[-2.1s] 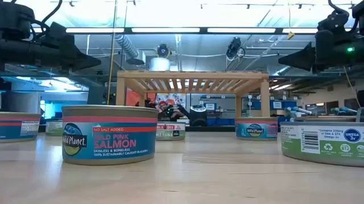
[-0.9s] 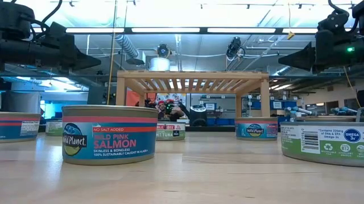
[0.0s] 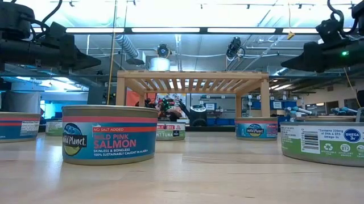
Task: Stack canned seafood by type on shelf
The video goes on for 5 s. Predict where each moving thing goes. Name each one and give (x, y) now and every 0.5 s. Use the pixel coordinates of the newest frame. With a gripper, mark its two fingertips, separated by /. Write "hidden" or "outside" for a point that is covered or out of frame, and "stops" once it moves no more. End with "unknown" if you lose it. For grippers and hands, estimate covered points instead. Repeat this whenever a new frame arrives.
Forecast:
blue and pink salmon can: (257, 129) (257, 129) (257, 129) (257, 129) (257, 129) (257, 129) (257, 129) (257, 129) (253, 129) (237, 128) (231, 129)
robot's left gripper: (101, 62)/(101, 62) (101, 62)/(101, 62) (101, 62)/(101, 62) (101, 62)/(101, 62) (101, 62)/(101, 62) (101, 62)/(101, 62) (101, 62)/(101, 62) (101, 62)/(101, 61) (100, 55)/(101, 55) (100, 40)/(100, 39) (101, 59)/(101, 58)
robot's right gripper: (281, 65)/(281, 65) (279, 49)/(280, 51) (276, 48)/(276, 48) (271, 52)/(271, 52) (267, 37)/(266, 37) (256, 37)/(256, 38) (250, 49)/(250, 49) (251, 92)/(251, 92) (259, 121)/(259, 121) (237, 122)/(237, 122) (225, 98)/(226, 98)

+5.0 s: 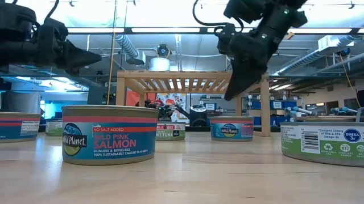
blue and pink salmon can: (231, 129) (231, 129) (231, 129) (231, 129) (228, 129) (223, 129) (220, 113) (218, 91) (225, 108) (231, 126) (233, 129)
robot's left gripper: (101, 59)/(101, 58) (101, 60)/(101, 60) (101, 60)/(101, 60) (101, 61)/(101, 61) (102, 69)/(102, 69) stops
robot's right gripper: (225, 98)/(226, 98) (227, 101)/(229, 102) (231, 94)/(232, 96) (228, 101)/(228, 102) (224, 123)/(223, 121) (227, 123)/(227, 122) (221, 88)/(221, 88) (219, 63)/(219, 63) (220, 29)/(220, 29) (220, 25)/(220, 25) (235, 55)/(235, 59)

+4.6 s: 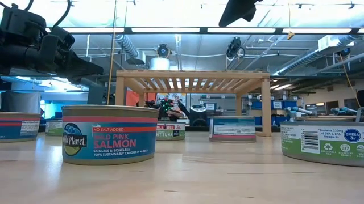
blue and pink salmon can: (233, 129) (233, 129) (233, 129) (233, 129) (232, 129) (226, 129) (220, 130) (220, 130) (221, 130) (218, 130) (212, 129)
robot's left gripper: (102, 70)/(102, 70) (102, 70)/(102, 70) (102, 71)/(102, 70) (102, 71)/(102, 71) (102, 71)/(102, 70) (100, 55)/(99, 54) (105, 44)/(105, 44) (126, 59)/(126, 59) (180, 76)/(180, 75) (211, 117)/(211, 117) (209, 124)/(209, 124)
robot's right gripper: (222, 24)/(222, 24) (237, 65)/(237, 69) (231, 92)/(237, 97) (225, 117)/(231, 115) (231, 117)/(233, 116) (223, 118)/(222, 118) (222, 110)/(222, 110) (244, 98)/(244, 98) (267, 130)/(266, 130) (248, 133)/(247, 133) (236, 124)/(236, 124)

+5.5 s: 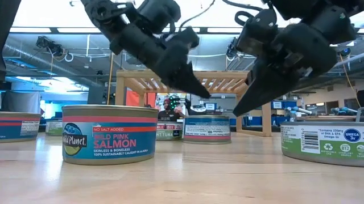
blue and pink salmon can: (207, 129) (207, 129) (204, 127) (204, 119) (224, 118) (244, 117) (261, 115) (263, 115) stops
robot's left gripper: (209, 99)/(209, 99) (205, 118)/(205, 118) (204, 122)/(204, 122) (203, 123)/(203, 123) (203, 123)/(202, 123) (206, 121)/(206, 121) (207, 120)/(207, 120) (212, 110)/(211, 109) (208, 103)/(207, 103) (206, 93)/(205, 93) (206, 66)/(206, 66)
robot's right gripper: (234, 114)/(234, 114) (218, 122)/(218, 122) (215, 120)/(215, 120) (203, 103)/(203, 103) (206, 100)/(206, 100) (211, 99)/(211, 99) (236, 63)/(233, 67) (269, 48)/(250, 62) (282, 54)/(267, 63) (314, 71)/(309, 74) (334, 90)/(331, 90)

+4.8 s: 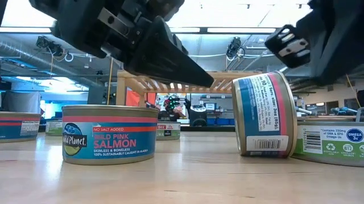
blue and pink salmon can: (264, 114) (264, 114) (253, 114) (247, 114) (244, 114) (244, 114) (245, 114) (250, 98) (240, 48) (217, 44) (193, 40)
green and white tuna can: (337, 144) (337, 144) (337, 144) (337, 144) (337, 144) (337, 144) (340, 144) (354, 144) stops
robot's left gripper: (210, 82)/(209, 82) (192, 53)/(192, 53) (189, 52)/(190, 52) (188, 54)/(189, 53) (188, 55)/(189, 54) (187, 57)/(187, 57) (187, 58)/(187, 58) (187, 58)/(187, 58) (187, 58)/(187, 57) (189, 53)/(190, 53) (192, 56)/(192, 56)
robot's right gripper: (324, 82)/(322, 82) (331, 107)/(328, 107) (278, 94)/(277, 94) (261, 89)/(256, 89) (281, 38)/(241, 49) (264, 68)/(226, 79) (266, 88)/(231, 97) (268, 84)/(241, 94) (248, 11)/(234, 26) (231, 20)/(234, 28) (204, 28)/(207, 39)

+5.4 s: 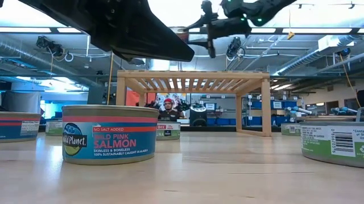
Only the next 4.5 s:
blue and pink salmon can: (174, 37) (159, 44) (157, 60) (158, 66) (158, 67) (158, 70) hidden hidden hidden hidden
robot's left gripper: (191, 56)/(192, 55) (190, 58)/(191, 58) (188, 59)/(188, 59) (169, 71)/(170, 71) (138, 62)/(139, 62) stops
robot's right gripper: (181, 26)/(183, 38) (160, 36)/(163, 46) (158, 54)/(163, 64) (161, 57)/(166, 68) (160, 57)/(166, 67) (160, 64)/(167, 75) (158, 62)/(167, 75) (165, 57)/(168, 61) (169, 70)/(169, 71) (164, 70)/(164, 70)

